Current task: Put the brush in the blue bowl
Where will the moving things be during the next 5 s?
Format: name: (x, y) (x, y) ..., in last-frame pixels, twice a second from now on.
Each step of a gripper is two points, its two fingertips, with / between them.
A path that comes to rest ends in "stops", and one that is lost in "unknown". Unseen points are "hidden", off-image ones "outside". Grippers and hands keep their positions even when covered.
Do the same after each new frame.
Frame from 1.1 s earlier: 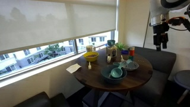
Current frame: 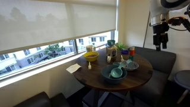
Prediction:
white scrub brush: (109, 59) (109, 59) (109, 59) (109, 59) (109, 59) (109, 59) (109, 59) (109, 59) (109, 59) (110, 58) (111, 55)
gripper: (165, 49)/(159, 51) (142, 49)/(132, 49) (122, 48)/(114, 49) (119, 49)/(111, 51) (120, 51)/(111, 52) (117, 54)/(108, 53) (113, 55)/(105, 53) (113, 56)/(105, 55) (111, 57)/(108, 57) (110, 57)/(108, 57) (111, 52)/(109, 52)

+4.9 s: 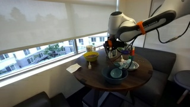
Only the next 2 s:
white scrub brush: (110, 54) (112, 59) (113, 64) (115, 71) (112, 75)
gripper: (111, 52)/(109, 52) (110, 52)/(107, 53) (112, 60)/(110, 61) (114, 66)/(112, 68) (116, 61)/(110, 65)

